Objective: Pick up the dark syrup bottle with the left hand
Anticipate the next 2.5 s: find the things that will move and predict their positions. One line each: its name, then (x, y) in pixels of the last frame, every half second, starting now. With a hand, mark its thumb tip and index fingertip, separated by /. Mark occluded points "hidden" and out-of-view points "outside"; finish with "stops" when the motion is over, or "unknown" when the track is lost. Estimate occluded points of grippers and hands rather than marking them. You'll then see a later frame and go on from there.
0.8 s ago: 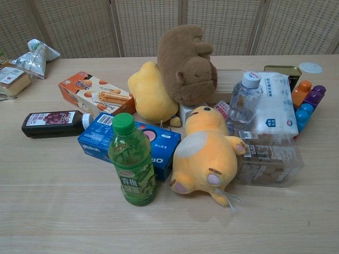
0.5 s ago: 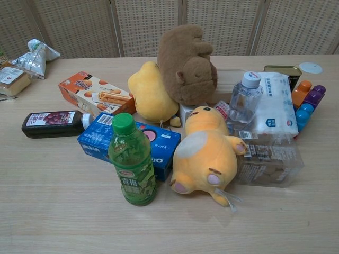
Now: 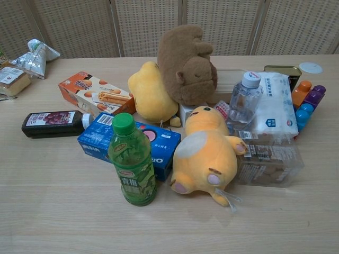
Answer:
dark syrup bottle with white cap: (57, 124) (57, 124) (57, 124) (60, 119) (63, 98) (67, 35)
orange and white biscuit box: (96, 96) (96, 96) (96, 96) (97, 95) (99, 94) (101, 92)
orange plush toy with white belly: (206, 155) (206, 155) (206, 155) (207, 156) (209, 156) (212, 158)
left robot hand: outside (13, 137)/(37, 88) (41, 142)/(58, 98) (47, 136)/(58, 101) (51, 116)/(58, 86) (52, 59)/(58, 19)

